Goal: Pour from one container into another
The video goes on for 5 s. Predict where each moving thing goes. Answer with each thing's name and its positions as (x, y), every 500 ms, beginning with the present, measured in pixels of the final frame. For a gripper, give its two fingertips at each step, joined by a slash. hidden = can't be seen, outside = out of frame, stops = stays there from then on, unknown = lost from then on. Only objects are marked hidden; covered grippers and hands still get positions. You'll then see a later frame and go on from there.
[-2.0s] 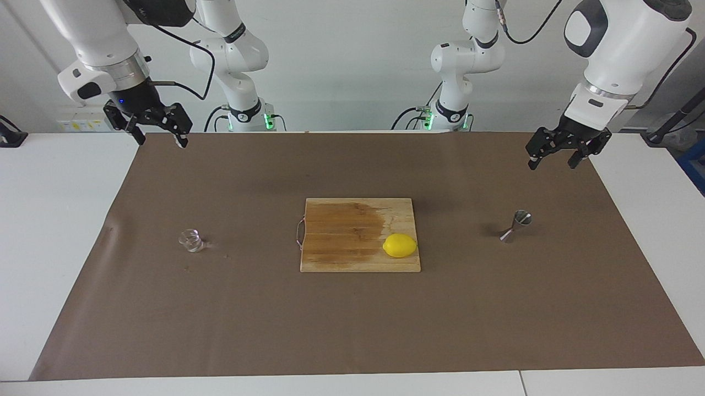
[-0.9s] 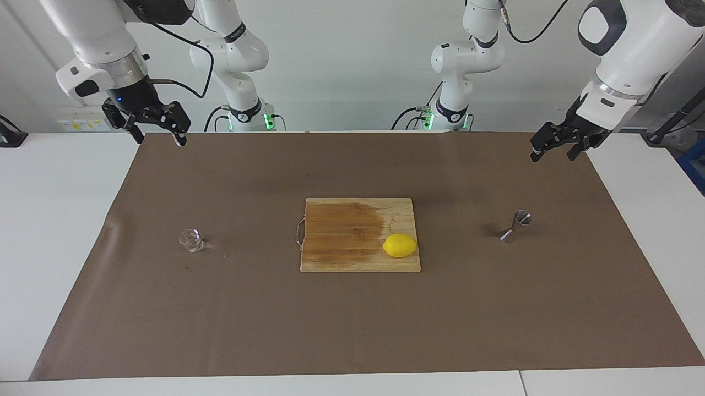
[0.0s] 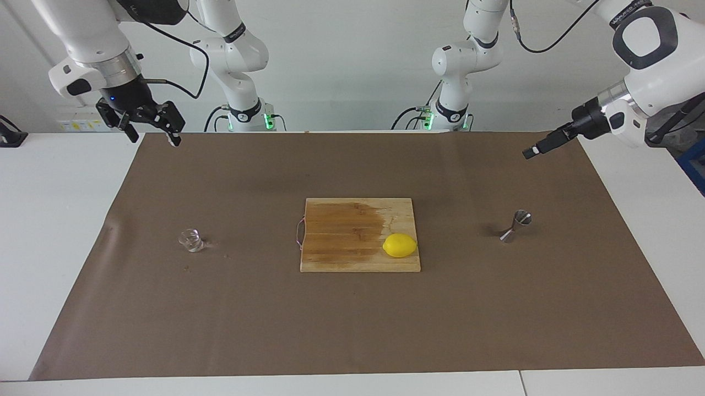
robot's left gripper: (527, 154)/(541, 146) (527, 169)/(526, 150) (528, 183)/(522, 159) (540, 195)/(529, 169) (536, 204)/(525, 175) (528, 211)/(518, 181) (536, 221)/(526, 191) (537, 227)/(524, 199) (533, 231)/(521, 203) (528, 233)/(517, 206) (526, 234)/(515, 207)

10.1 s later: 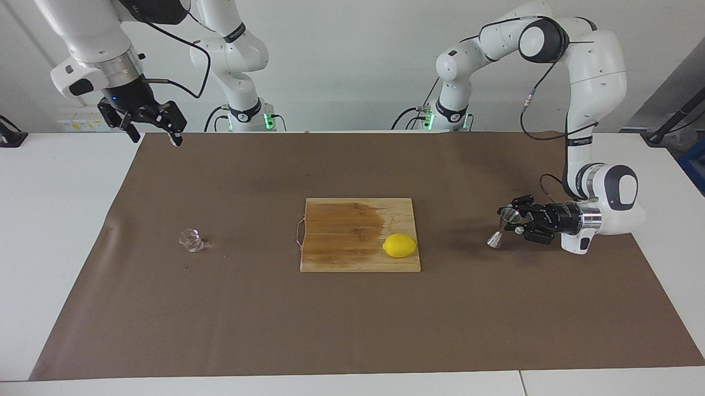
steel jigger: (502, 227) (459, 217) (408, 210) (372, 205) (359, 208) (357, 214) (358, 220) stops
robot's left gripper: (507, 227)/(500, 212) (465, 214)/(461, 200) (407, 209)/(406, 194) (367, 204)/(368, 189) (354, 209)/(355, 194) (353, 218)/(354, 204) (354, 222)/(354, 208) (354, 224)/(354, 210) (354, 224)/(354, 210) (357, 231)/(358, 206) (361, 234)/(361, 207)

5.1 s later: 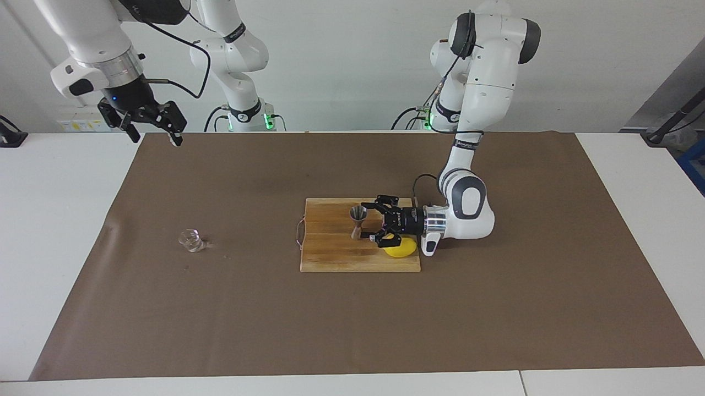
robot's left gripper: (362, 235)/(362, 208) (388, 243)/(386, 216) (429, 245)/(432, 221) (457, 232)/(468, 212) (480, 210)/(503, 201) (494, 205)/(531, 207) (503, 202)/(541, 206) (515, 169)/(552, 172) (524, 159)/(560, 160) (526, 160)/(563, 158) (532, 166)/(569, 164)
robot's right gripper: (139, 139)/(178, 142) (138, 139)/(178, 142) (127, 143)/(169, 142) (143, 182)/(177, 162) (159, 212)/(183, 186) (162, 238)/(182, 211) (175, 248)/(191, 221) (177, 249)/(192, 222) (181, 256)/(197, 228) (182, 257)/(198, 230) (186, 258)/(201, 230)

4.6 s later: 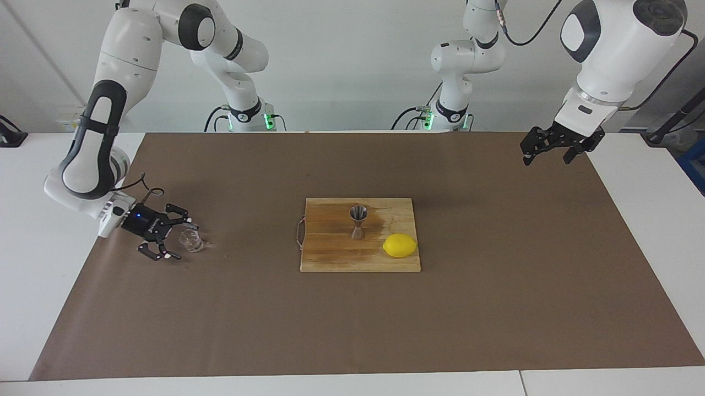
small clear glass: (192, 240) (192, 240) (192, 240) (192, 240) (192, 240) (196, 238) (234, 215) (280, 210) (304, 199) (327, 187) (336, 188)
robot's right gripper: (181, 258)/(197, 230) (187, 258)/(203, 230) (187, 256)/(201, 229) (189, 254)/(201, 233) (193, 251)/(200, 237) (196, 250)/(204, 235) (238, 228)/(244, 212) (280, 226)/(285, 211) (307, 213)/(310, 198) (328, 201)/(329, 186) (335, 199)/(338, 184)

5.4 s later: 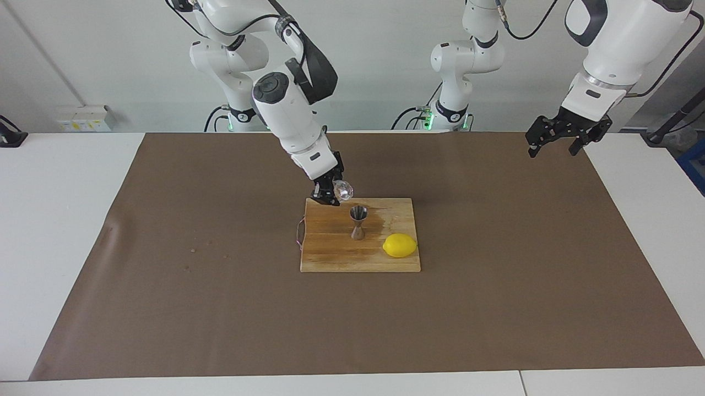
small clear glass: (343, 190) (348, 195) (348, 192) (347, 194) (348, 197) (354, 201) stops
robot's right gripper: (337, 204)/(342, 190) (340, 208)/(346, 194) (340, 205)/(347, 192) (339, 207)/(348, 194) (338, 205)/(347, 193) (343, 209)/(352, 197) stops

